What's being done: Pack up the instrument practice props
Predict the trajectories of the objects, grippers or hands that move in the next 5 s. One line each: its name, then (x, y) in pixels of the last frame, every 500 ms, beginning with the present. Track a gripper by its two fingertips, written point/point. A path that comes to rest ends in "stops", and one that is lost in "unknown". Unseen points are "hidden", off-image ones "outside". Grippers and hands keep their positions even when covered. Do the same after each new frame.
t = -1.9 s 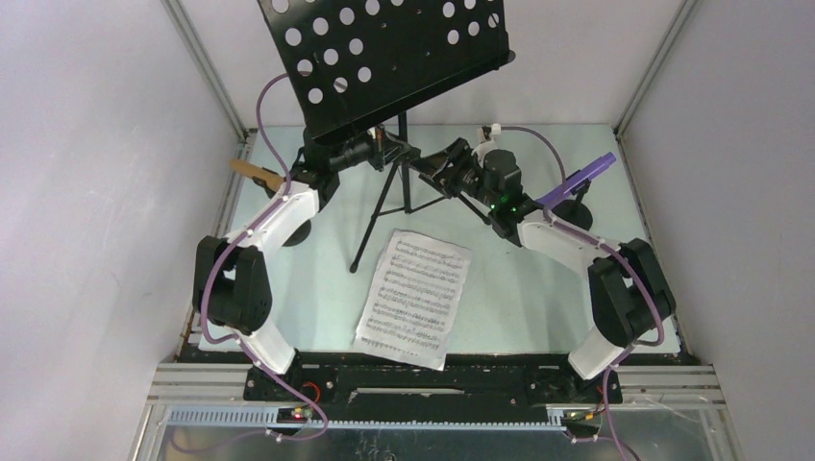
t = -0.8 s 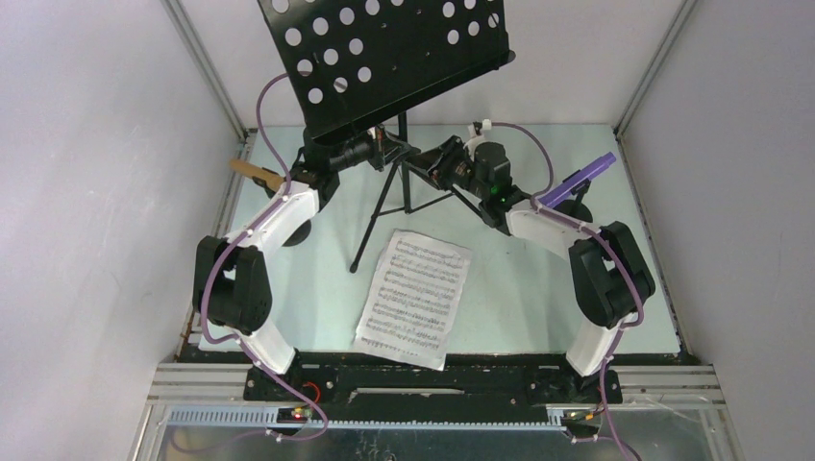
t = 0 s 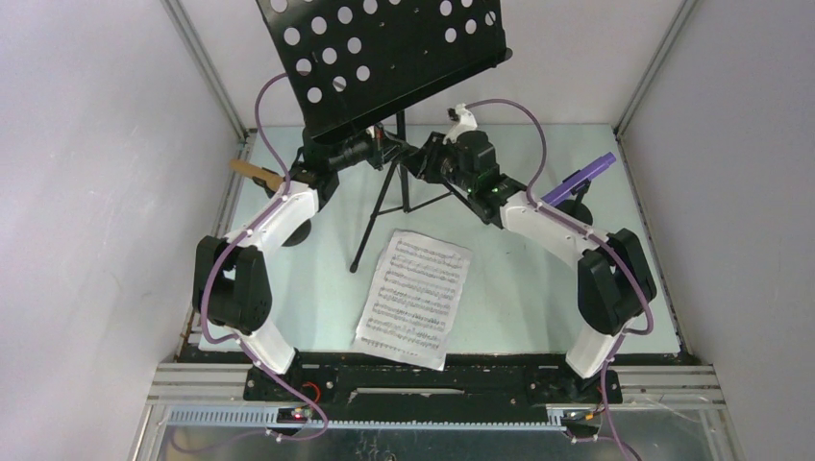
robot's left gripper: (407, 144)/(408, 144) (409, 146)/(409, 146) (409, 146)/(409, 146) (409, 145)/(409, 145) (409, 145)/(409, 145) (409, 145)/(409, 145) (409, 145)/(409, 145) (409, 145)/(409, 145) (409, 144)/(409, 144) (404, 140)/(410, 145) (376, 120)/(398, 129)
robot's right gripper: (402, 162)/(410, 162) (406, 167)/(414, 161) (406, 167)/(413, 160) (409, 157)/(429, 149) (410, 158)/(421, 163) (408, 160)/(418, 168) (407, 164)/(415, 170) (409, 159)/(414, 163) (404, 162)/(412, 162) (400, 169)/(417, 158) (436, 172)/(461, 160)

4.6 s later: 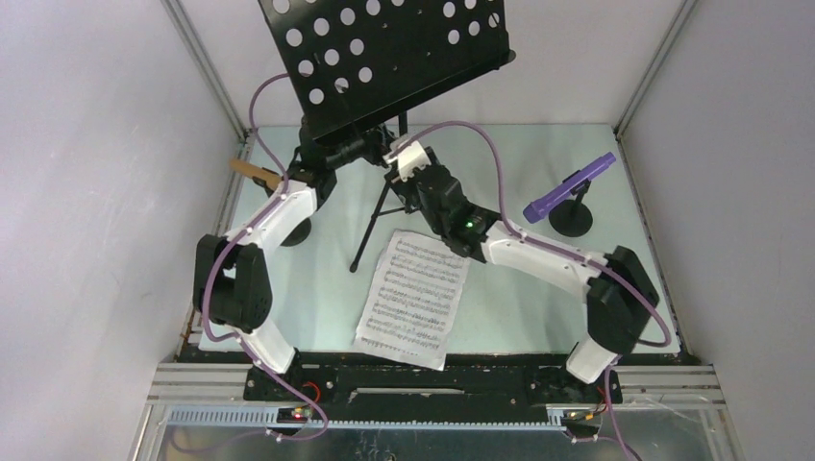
black perforated music stand: (391, 89) (391, 89) (391, 89) (391, 89) (392, 88) (409, 87) (447, 83) (454, 80) (462, 78) (463, 76) (458, 80)
robot's left gripper: (394, 134)/(411, 144) (367, 120)/(391, 131) (362, 167)/(386, 173) (372, 178)/(395, 185) (386, 195)/(397, 199) (398, 196)/(399, 197) (418, 193)/(419, 193) (424, 187)/(424, 188) (430, 177)/(430, 177) (435, 171)/(435, 172) (439, 173)/(440, 173)
robot's right gripper: (403, 176)/(424, 161) (440, 175)/(464, 162) (426, 189)/(444, 172) (424, 183)/(439, 168) (430, 172)/(434, 167) (440, 170)/(445, 166) (464, 182)/(469, 179) (467, 181)/(472, 178) (464, 171)/(468, 169) (463, 163)/(468, 161) (456, 166)/(460, 164)

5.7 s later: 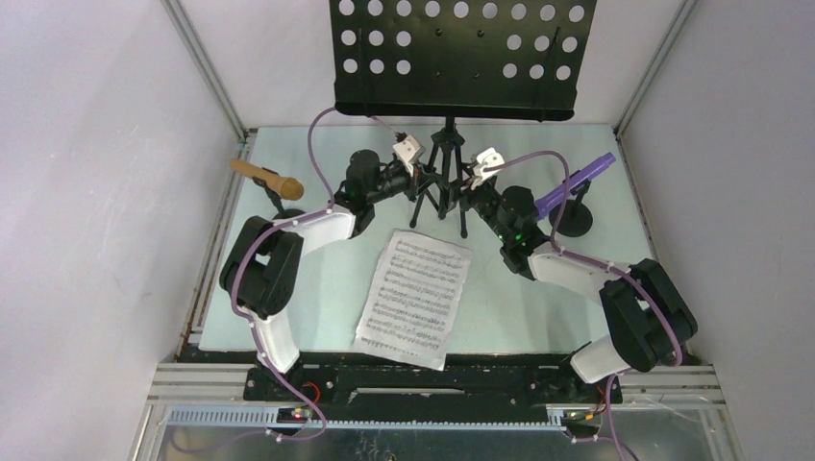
black perforated music stand: (455, 83) (455, 83) (455, 82) (455, 80) (449, 81) (441, 83) (442, 83) (445, 83) (446, 83) (440, 82) (405, 95)
robot's left gripper: (440, 174)/(440, 174) (441, 173)/(441, 174) (434, 172)/(442, 181) (430, 173)/(444, 189) (422, 181)/(438, 198) (391, 172)/(411, 190) (361, 179)/(383, 203) (385, 131)/(399, 157) (435, 120)/(437, 131) (433, 116)/(433, 116) (398, 122)/(398, 122)
robot's right gripper: (436, 178)/(461, 164) (435, 149)/(466, 137) (424, 144)/(454, 136) (426, 143)/(444, 138) (426, 148)/(444, 141) (430, 151)/(448, 142) (432, 151)/(450, 143) (432, 152)/(450, 144) (432, 152)/(450, 144) (432, 151)/(450, 143) (447, 166)/(462, 154)

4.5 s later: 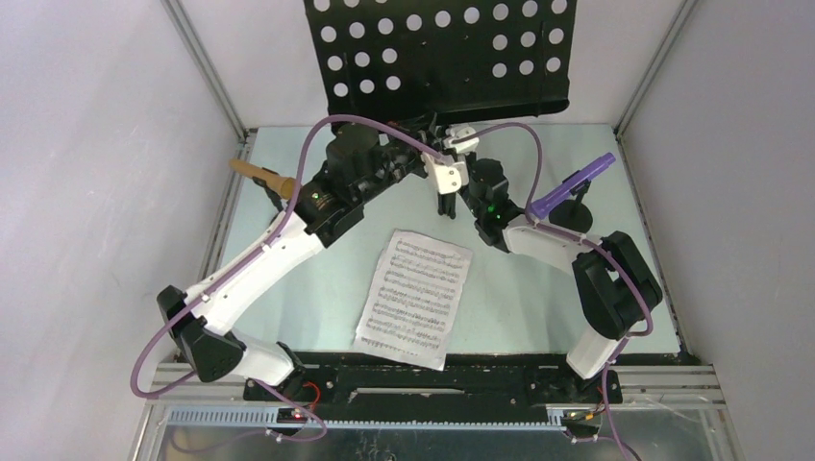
black perforated music stand: (442, 82) (407, 94) (393, 106) (382, 129) (375, 147) (371, 158) (370, 167) (372, 175) (374, 183) stops
robot's left gripper: (435, 116)/(435, 116) (400, 119)/(400, 119) (386, 122)/(386, 122) (369, 141)/(369, 141) (361, 159)/(361, 159) (356, 173)/(356, 173) (351, 180)/(355, 180) (334, 163)/(362, 163) (292, 160)/(328, 151) (291, 213)/(327, 208) (298, 225)/(333, 222)
robot's right gripper: (432, 151)/(450, 143) (445, 163)/(461, 151) (446, 168)/(460, 156) (433, 178)/(445, 164) (429, 186)/(439, 171) (425, 197)/(434, 182) (423, 205)/(431, 189) (424, 211)/(438, 192) (442, 185)/(474, 173) (503, 192)/(542, 195) (561, 182)/(593, 206)

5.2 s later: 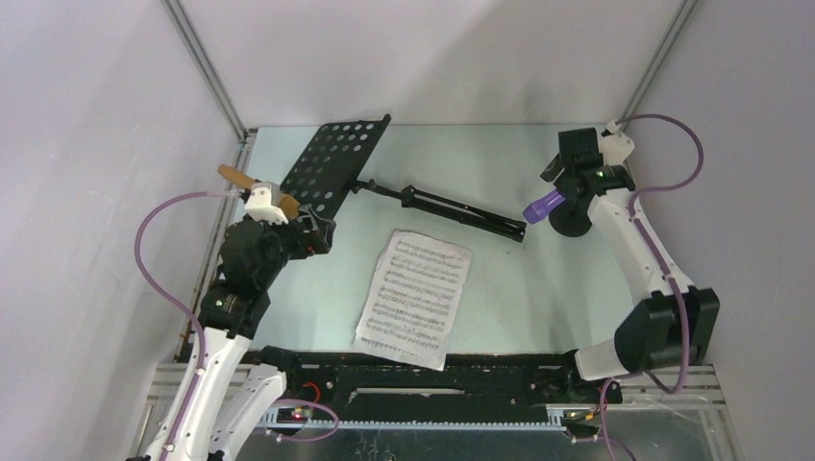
purple toy microphone: (569, 188) (569, 188) (572, 196) (561, 213) (543, 236) (500, 280) (503, 273) (520, 264) (514, 271) stops
black round-base microphone stand: (572, 210) (572, 210) (574, 214) (550, 225) (523, 243) (488, 286) (489, 277) (509, 274) stops
robot's left gripper: (297, 225)/(332, 222) (296, 226)/(331, 222) (294, 226)/(329, 221) (295, 226)/(329, 222) (286, 225)/(319, 220) (296, 220)/(327, 218) (312, 215)/(342, 220) (373, 235)/(404, 253) (433, 263)/(462, 286) (477, 272)/(507, 293) (492, 297)/(523, 316)
robot's right gripper: (560, 178)/(590, 202) (562, 171)/(590, 190) (578, 190)/(584, 194) (591, 190)/(605, 199) (531, 228)/(547, 226) (483, 278)/(492, 265) (490, 270)/(501, 259) (515, 250)/(531, 250) (501, 255)/(533, 263) (529, 245)/(562, 260) (536, 249)/(569, 265)

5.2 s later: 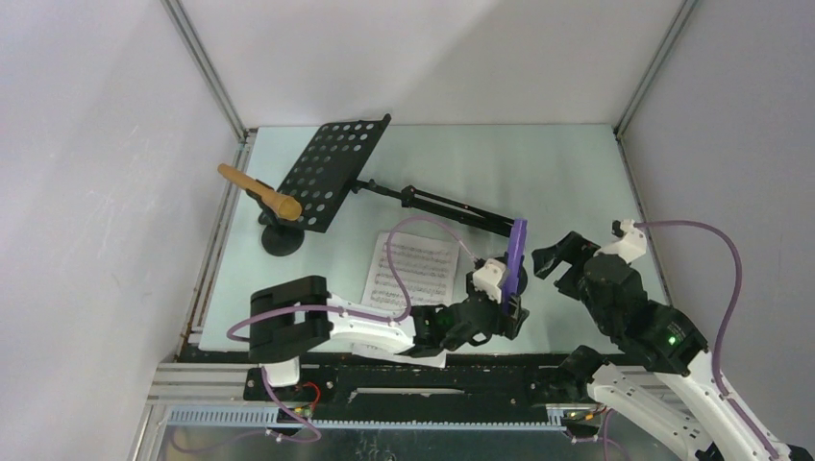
purple toy microphone: (512, 275) (514, 276) (491, 276) (469, 274) (462, 276) (460, 275) (458, 274) (460, 273) (471, 267) (461, 283) (450, 298)
black round-base microphone stand: (507, 271) (508, 271) (494, 276) (482, 280) (477, 283) (475, 284) (474, 284) (475, 282) (486, 278) (520, 265) (541, 257)
robot's left gripper: (501, 296)/(527, 311) (510, 298)/(522, 305) (476, 299)/(484, 309) (454, 297)/(459, 307) (446, 297)/(450, 307) (444, 295)/(447, 306) (443, 294)/(446, 304) (443, 294)/(447, 304) (450, 283)/(455, 293) (436, 306)/(441, 316) (416, 294)/(425, 302)
robot's right gripper: (537, 252)/(571, 267) (538, 258)/(574, 269) (513, 273)/(545, 269) (482, 274)/(511, 258) (473, 275)/(502, 253) (479, 286)/(506, 265) (461, 279)/(486, 260) (461, 260)/(470, 252) (478, 251)/(486, 246) (527, 236)/(537, 235) (555, 230)/(566, 231)

